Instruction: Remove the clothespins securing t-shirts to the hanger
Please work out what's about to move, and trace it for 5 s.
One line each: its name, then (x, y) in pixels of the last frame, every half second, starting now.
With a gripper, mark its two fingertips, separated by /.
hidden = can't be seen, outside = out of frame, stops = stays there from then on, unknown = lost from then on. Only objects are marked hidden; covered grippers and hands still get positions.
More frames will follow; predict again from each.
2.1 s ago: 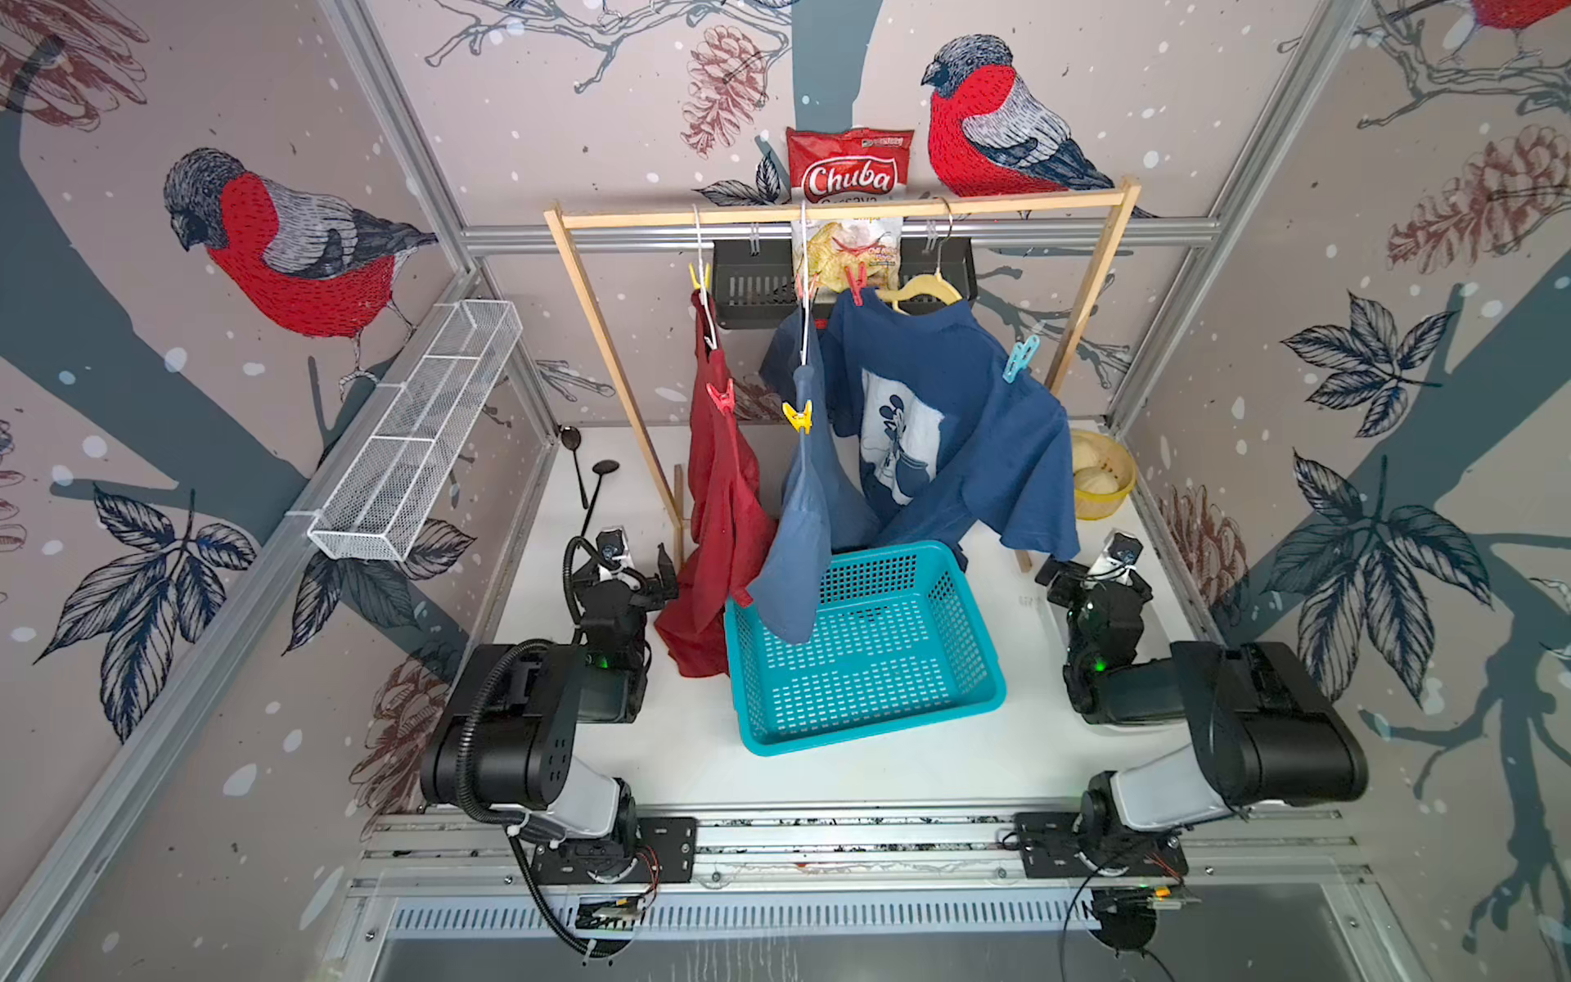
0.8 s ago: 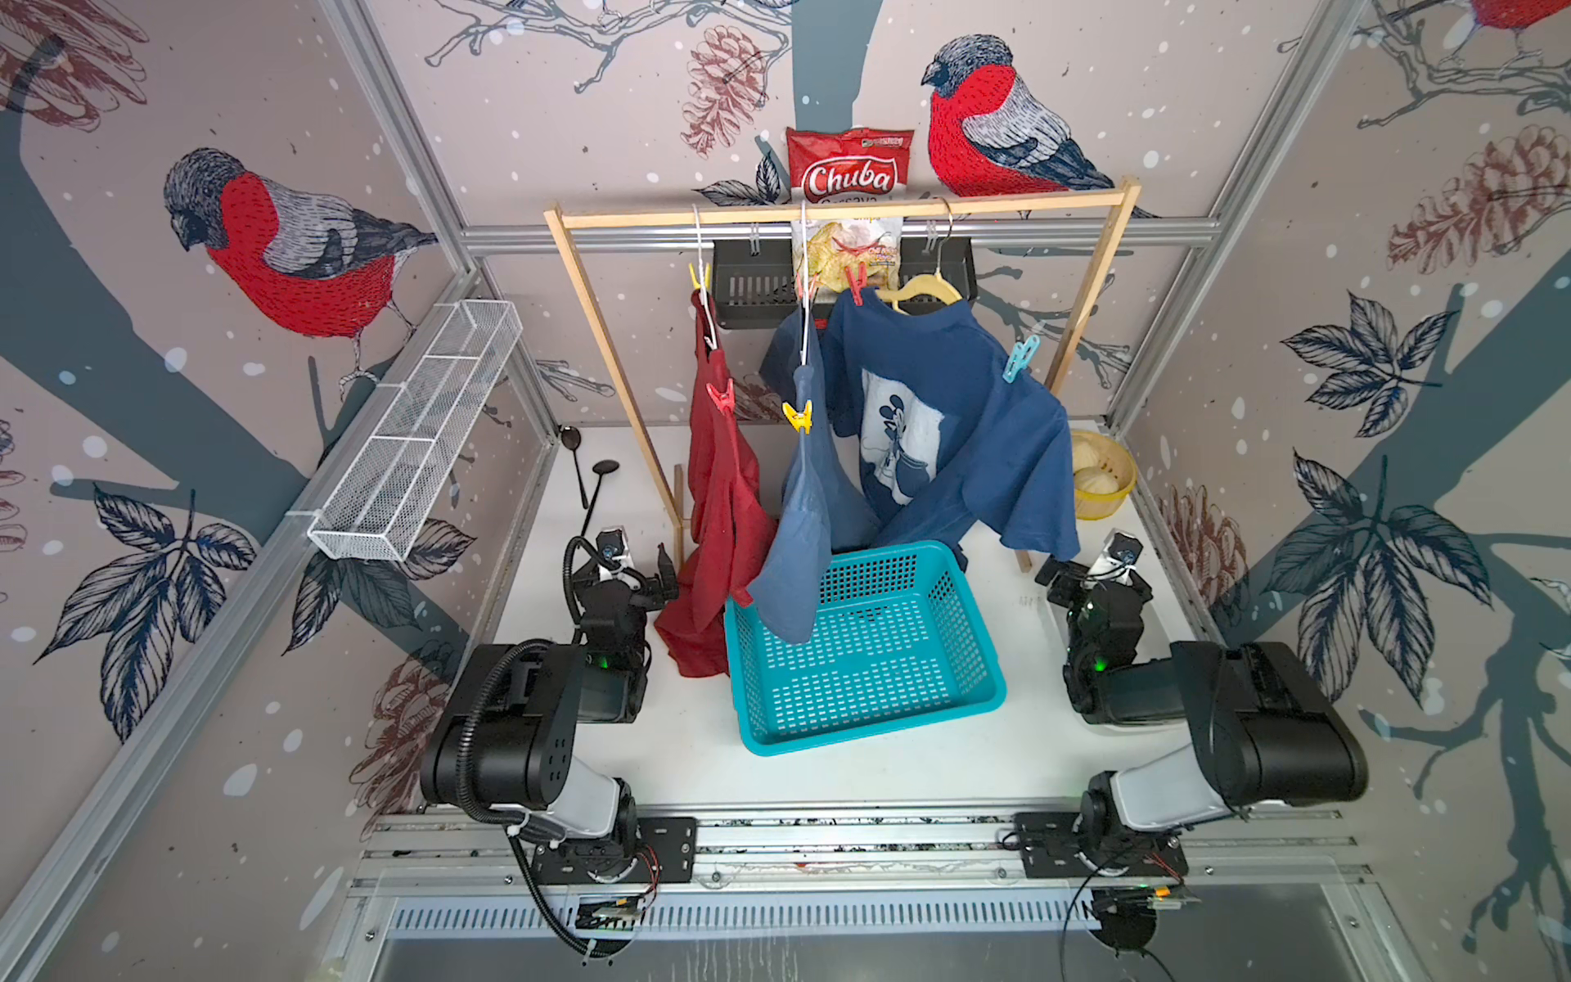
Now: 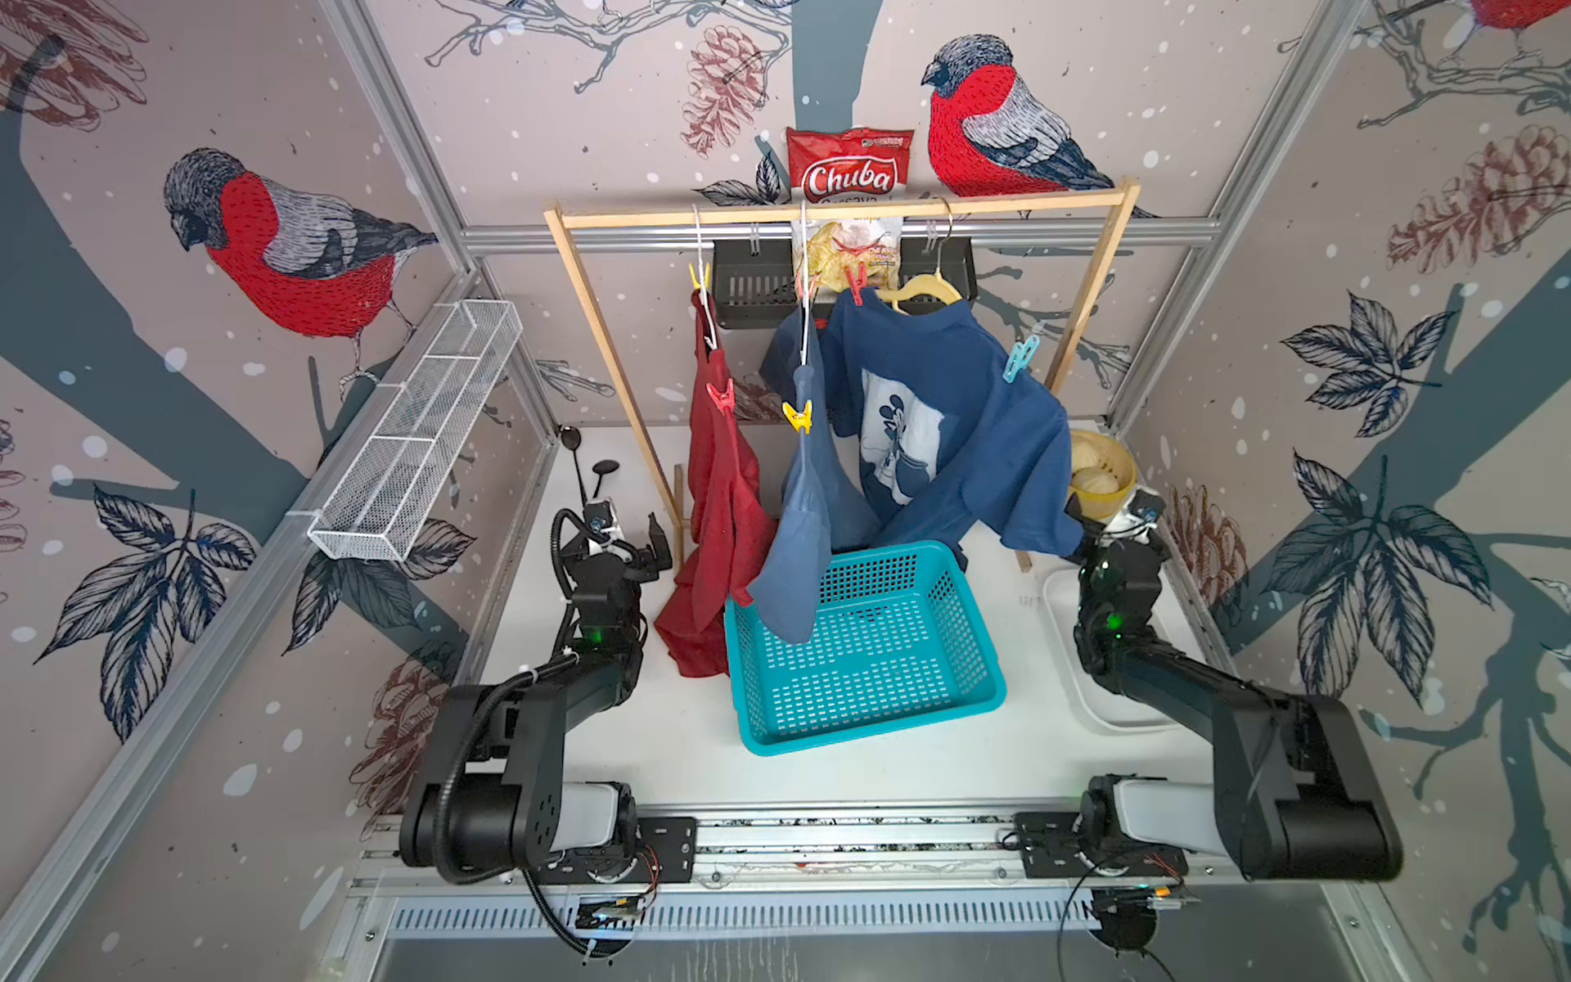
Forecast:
navy Mickey Mouse t-shirt: (938, 427) (938, 427) (938, 427) (939, 427) (946, 421) (961, 402) (977, 391) (984, 404) (997, 372) (987, 409) (961, 490)
yellow hanger: (930, 300) (930, 300) (930, 300) (932, 299) (945, 288) (978, 258) (995, 242) (1002, 257) (1045, 212) (1026, 238) (965, 310)
light blue clothespin: (1021, 358) (1021, 358) (1021, 358) (1022, 357) (1031, 350) (1058, 334) (1094, 337) (1121, 361) (1199, 354) (1208, 382) (1169, 431)
red clothespin: (857, 285) (857, 285) (857, 285) (858, 284) (872, 275) (915, 240) (921, 208) (911, 214) (925, 142) (877, 170) (791, 262)
robot's left gripper: (587, 528)/(649, 516) (538, 496)/(606, 471) (665, 431)/(732, 451) (830, 478)/(889, 530) (806, 475)/(871, 518) (790, 471)/(858, 508) (773, 464)/(844, 496) (769, 475)/(840, 504) (752, 458)/(824, 485) (730, 453)/(802, 482) (657, 428)/(743, 458)
robot's right gripper: (1076, 496)/(1139, 520) (1128, 413)/(1193, 434) (1034, 397)/(1094, 391) (1014, 399)/(1058, 392) (1022, 397)/(1028, 396) (1050, 372)/(1055, 371) (1083, 381)/(1089, 379) (1073, 432)/(1078, 429) (1127, 412)/(1133, 408) (1297, 372)/(1303, 366) (1127, 470)/(1131, 464)

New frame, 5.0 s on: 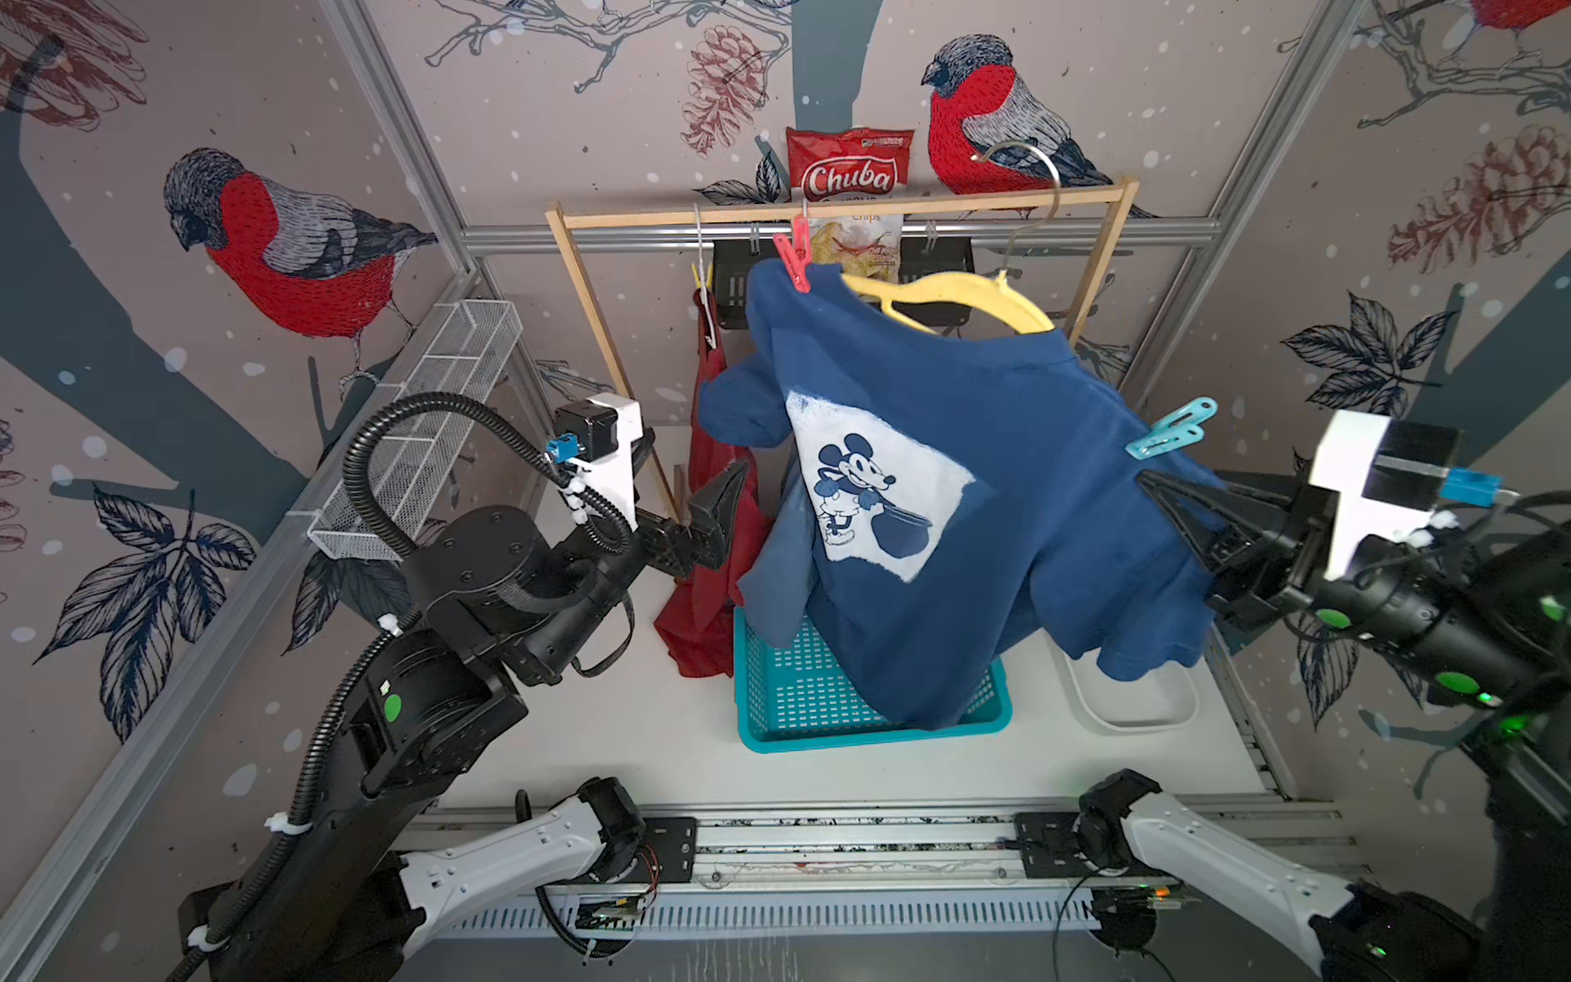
navy Mickey Mouse t-shirt: (965, 489) (920, 511) (904, 552) (855, 574) (848, 577) (851, 585) (852, 598) (852, 609) (852, 609) (849, 612) (841, 619)
yellow hanger: (970, 307) (913, 358) (927, 418) (835, 436) (809, 433) (822, 445) (819, 472) (810, 491) (811, 491) (816, 497) (818, 511)
light blue clothespin: (1173, 430) (1129, 455) (1201, 507) (1049, 487) (983, 464) (988, 478) (969, 503) (950, 518) (953, 514) (959, 511) (956, 528)
red clothespin: (795, 258) (726, 315) (651, 365) (639, 418) (655, 430) hidden hidden hidden hidden hidden hidden
robot's left gripper: (658, 431)/(744, 460) (686, 404)/(768, 454) (605, 404)/(692, 449) (541, 435)/(633, 464) (688, 424)/(763, 484) (775, 432)/(819, 482) (795, 419)/(841, 456) (815, 431)/(829, 439) (822, 432)/(824, 433) (838, 426)/(841, 428) (845, 452)/(848, 454)
robot's right gripper: (1136, 469)/(1140, 463) (1113, 489)/(1116, 482) (1152, 536)/(1154, 527) (1018, 512)/(1020, 505) (997, 490)/(998, 485) (990, 510)/(990, 505) (970, 535)/(971, 530) (954, 548)/(955, 544) (957, 557)/(969, 514) (969, 549)/(987, 489) (914, 557)/(924, 533)

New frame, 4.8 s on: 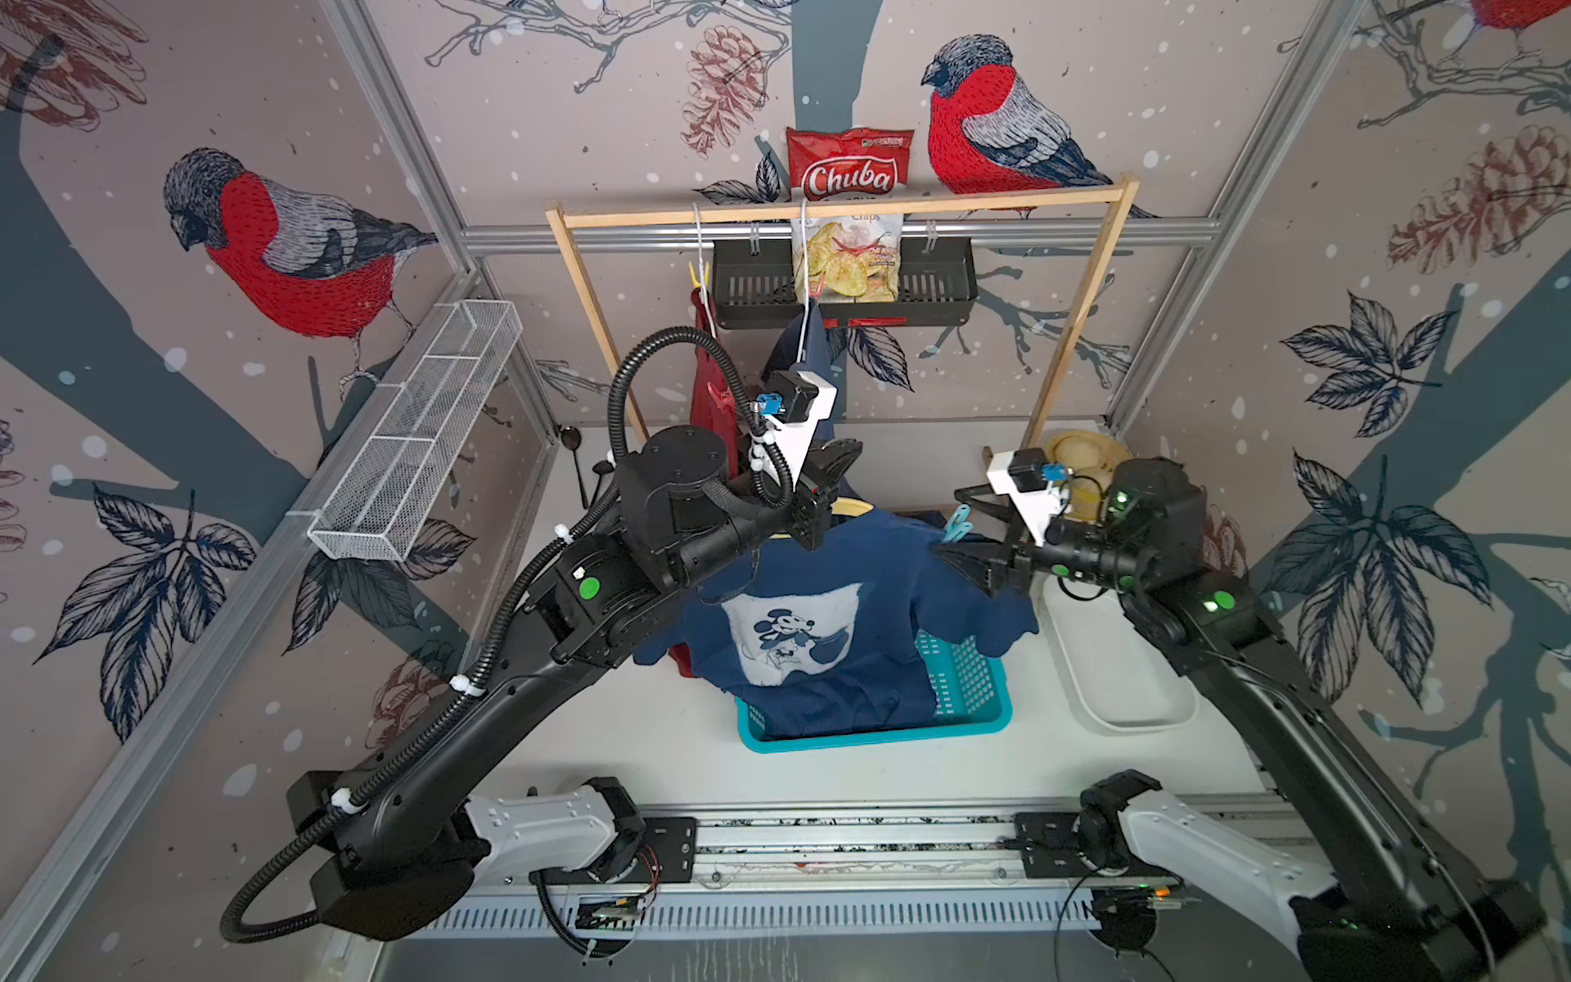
yellow hanger: (820, 511) (815, 513) (819, 509) (824, 514) (823, 523) (824, 523) (823, 523) (833, 542) (835, 549) (835, 541) (836, 533)
light blue clothespin: (957, 523) (952, 538) (961, 534) (960, 539) (964, 528) (973, 506) (957, 491) (978, 523) (980, 552) (1032, 515) (1081, 498)
robot's left gripper: (854, 443)/(856, 445) (842, 450)/(844, 452) (765, 466)/(805, 509) (796, 486)/(817, 517) (798, 516)/(802, 523) (802, 516)/(805, 522) (804, 531)/(805, 535) (819, 554)/(820, 559) (820, 560)/(821, 564) (815, 555)/(816, 559) (834, 530)/(835, 534)
robot's right gripper: (931, 549)/(954, 498) (926, 553)/(930, 541) (933, 551)/(937, 538) (931, 563)/(934, 550) (934, 561)/(943, 526) (964, 549)/(980, 479) (973, 554)/(987, 484) (962, 553)/(968, 489) (968, 538)/(968, 531) (986, 499)/(987, 493) (1117, 505)/(1123, 505)

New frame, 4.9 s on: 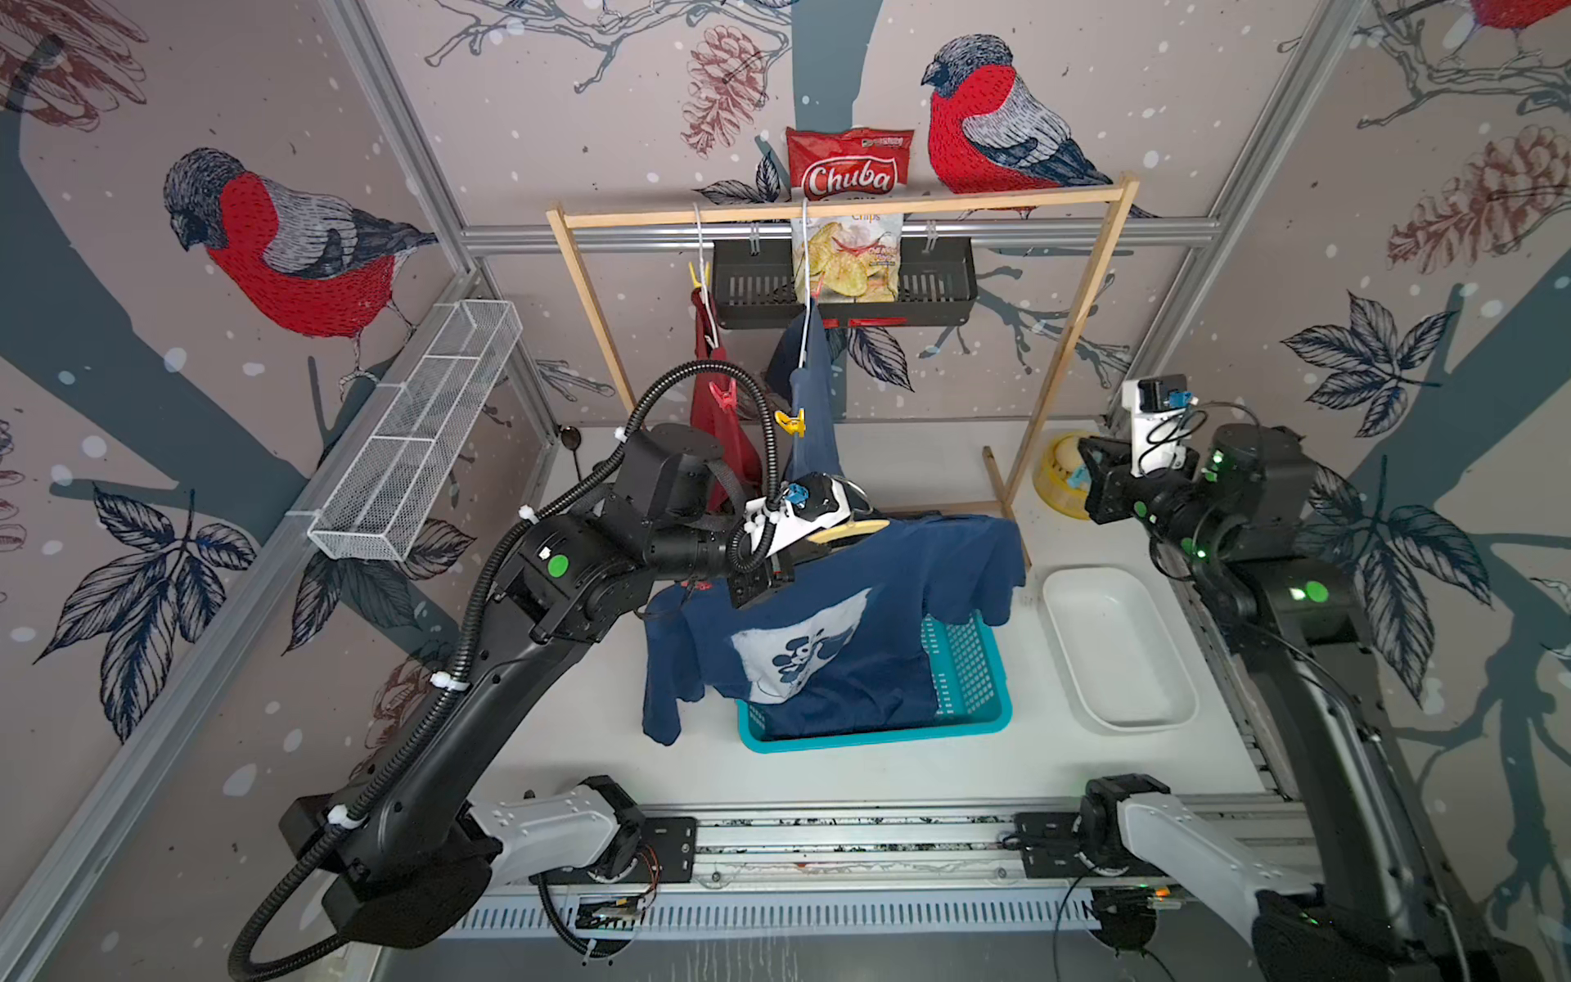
navy Mickey Mouse t-shirt: (830, 619) (838, 617) (847, 613) (860, 603) (860, 621) (864, 626) (869, 621) (878, 635) (886, 649) (895, 650) (900, 648)
yellow hanger: (835, 533) (840, 535) (848, 527) (866, 491) (884, 511) (879, 515) (872, 506) (884, 534) (904, 561) (925, 568) (929, 564)
light blue clothespin: (1080, 476) (1083, 557) (1085, 621) (1085, 621) (1085, 621) (1085, 621) (1085, 621) hidden hidden hidden hidden
red clothespin: hidden hidden hidden hidden (733, 553) (727, 550) hidden hidden (757, 553) (776, 556) (783, 556)
robot's left gripper: (825, 542)/(826, 546) (838, 538)/(838, 542) (834, 542)/(835, 546) (874, 504)/(876, 508) (870, 523)/(871, 526) (867, 529)/(868, 532) (824, 484)/(846, 545) (739, 462)/(776, 532) (782, 494)/(804, 559) (791, 526)/(799, 575) (798, 543)/(802, 569)
robot's right gripper: (1082, 445)/(1088, 443) (1121, 553)/(1143, 562) (1096, 503)/(1136, 516) (1022, 440)/(1062, 422) (902, 513)/(932, 464) (880, 519)/(887, 498) (888, 518)/(889, 512) (907, 546)/(907, 539) (936, 585)/(935, 577) (964, 591)/(963, 583) (955, 578)/(955, 571)

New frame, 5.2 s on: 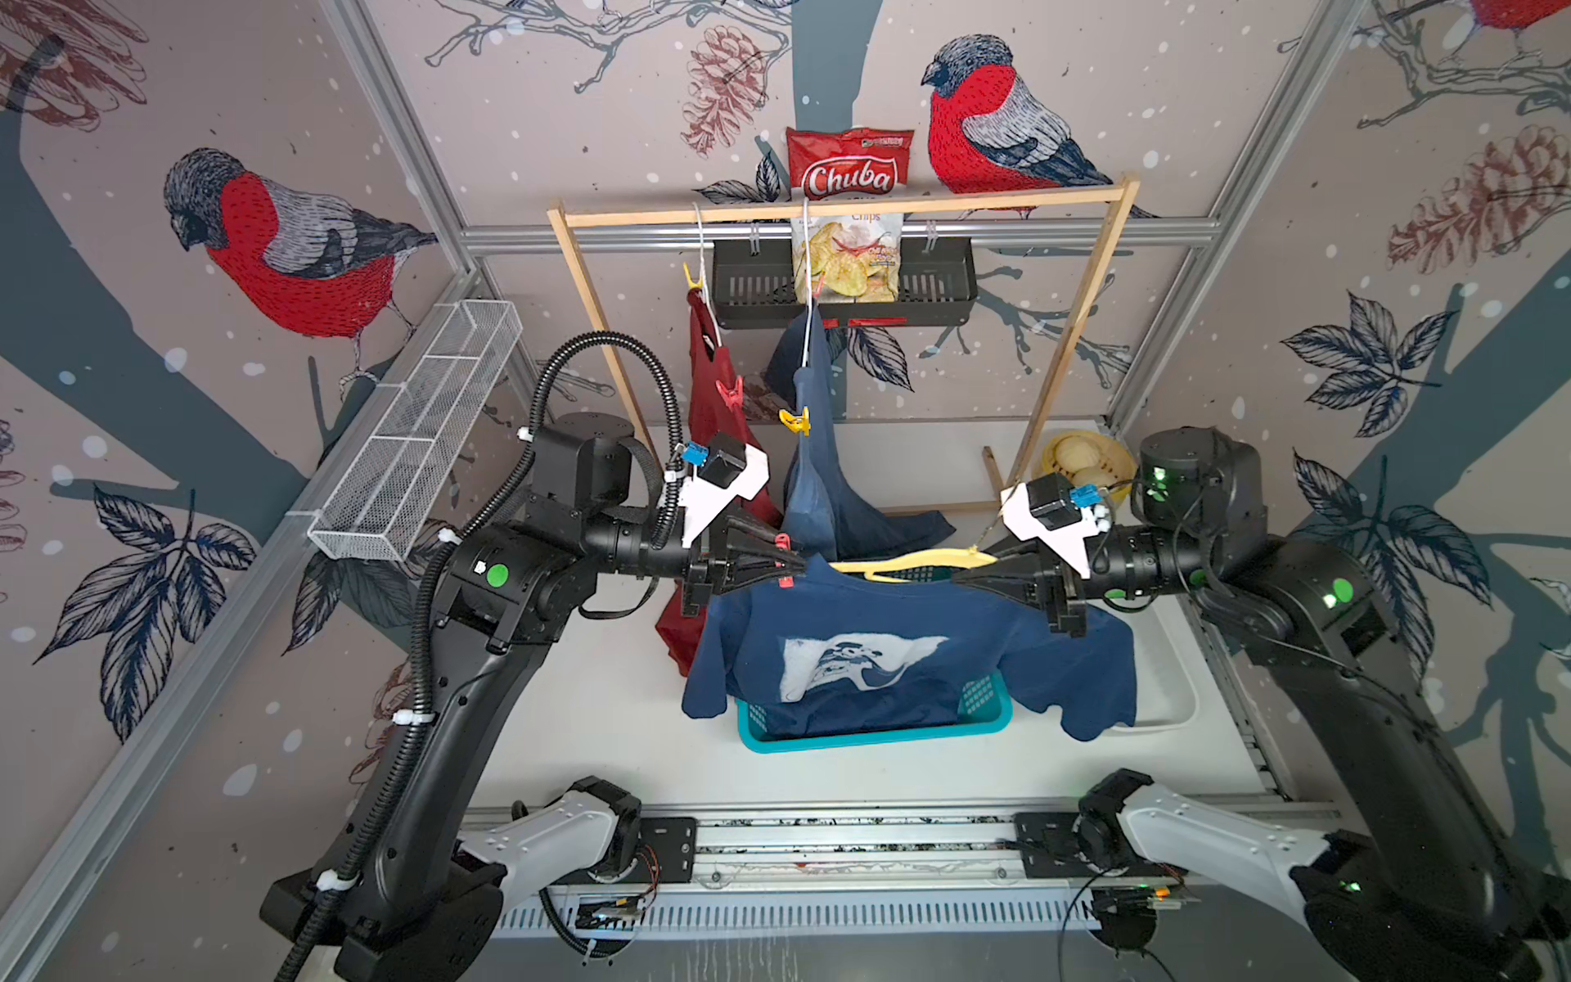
navy Mickey Mouse t-shirt: (898, 648) (893, 641) (880, 644) (864, 666) stops
yellow hanger: (928, 562) (917, 551) (885, 560) (847, 604) stops
red clothespin: (783, 560) (769, 543) (745, 521) (733, 541) (746, 590) (767, 582) (770, 582) (784, 580) (865, 566) (1016, 530) hidden
robot's left gripper: (802, 552)/(802, 558) (782, 536)/(785, 546) (759, 494)/(765, 502) (733, 529)/(740, 531) (742, 579)/(748, 577) (772, 561)/(777, 559) (782, 574)/(787, 573) (781, 580)/(787, 579) (746, 539)/(779, 542) (741, 501)/(779, 507) (750, 506)/(787, 522)
robot's right gripper: (954, 577)/(954, 570) (942, 563)/(942, 556) (899, 565)/(899, 560) (859, 593)/(872, 570) (871, 581)/(881, 573) (773, 607)/(787, 593) (770, 598)/(784, 584) (771, 601)/(777, 595) (853, 592)/(860, 587) (1017, 538)/(1026, 538) (1119, 604)/(1128, 611)

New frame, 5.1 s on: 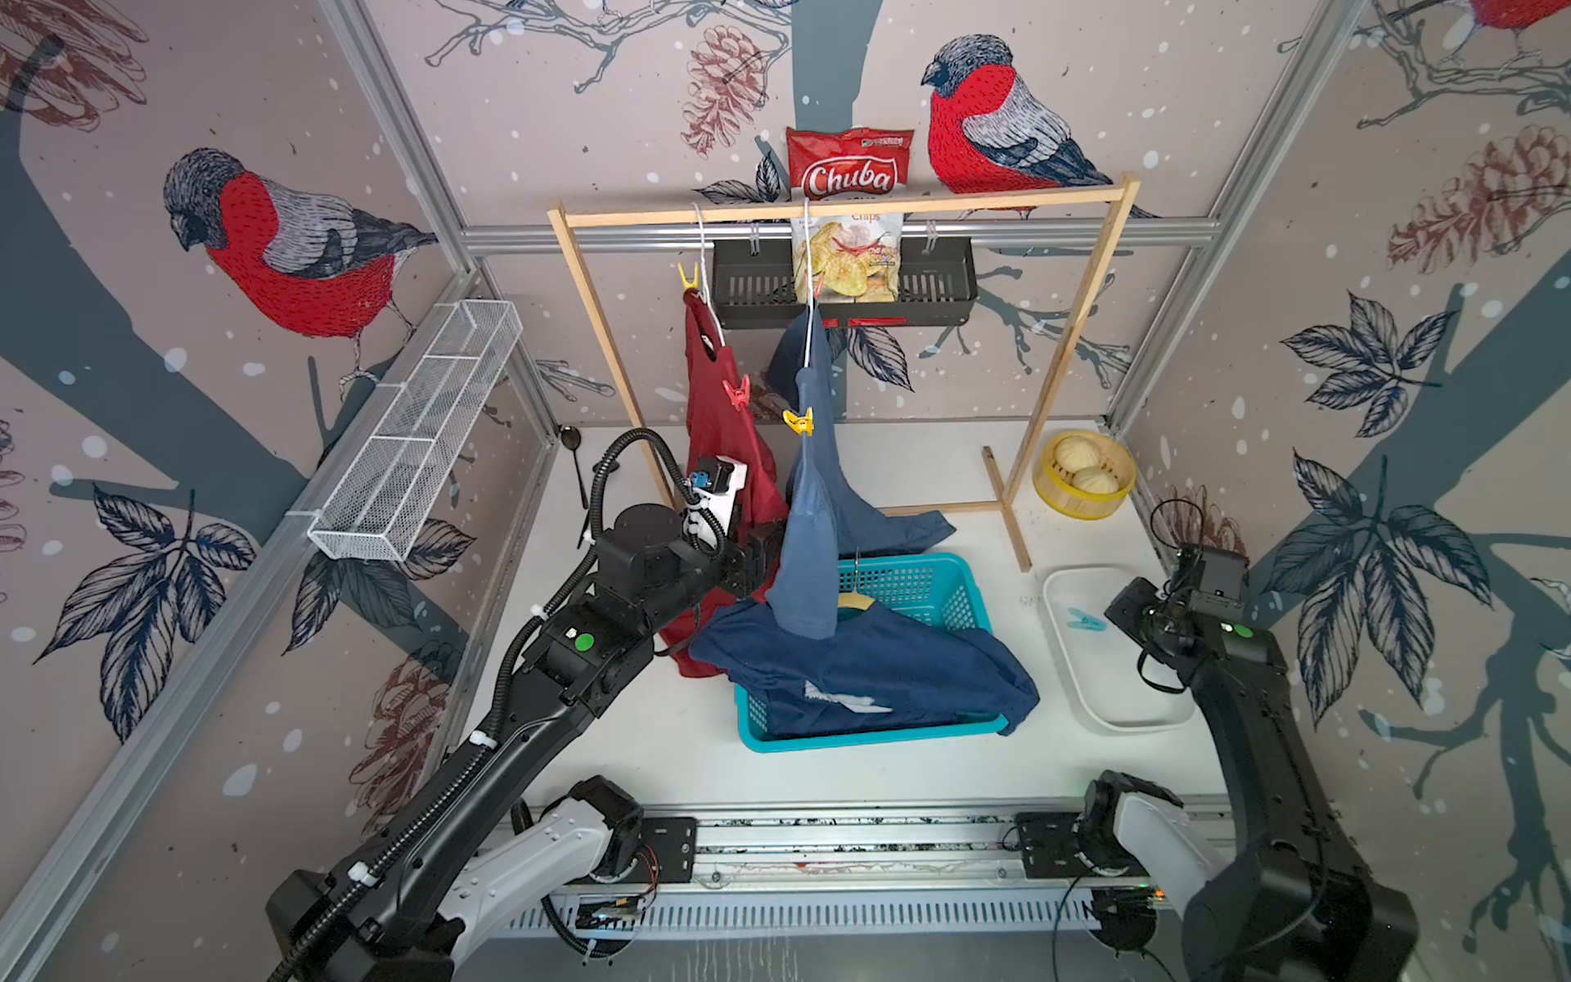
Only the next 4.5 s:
yellow hanger: (847, 606) (847, 606) (846, 606) (844, 605) (842, 604) (843, 592) (853, 590) (872, 583) stops
robot's left gripper: (748, 506)/(785, 524) (794, 522)/(817, 549) (880, 568)/(908, 593) (798, 565)/(833, 578) (792, 552)/(828, 566) (761, 489)/(802, 504) (752, 467)/(793, 502) (748, 502)/(785, 560) (794, 527)/(813, 576) (763, 517)/(790, 571)
robot's right gripper: (1114, 601)/(1141, 623) (1059, 568)/(1090, 583) (903, 564)/(935, 560) (847, 601)/(877, 588) (835, 619)/(854, 607) (842, 594)/(845, 589) (861, 602)/(863, 596) (905, 598)/(906, 590) (892, 587)/(893, 580) (897, 579)/(898, 571)

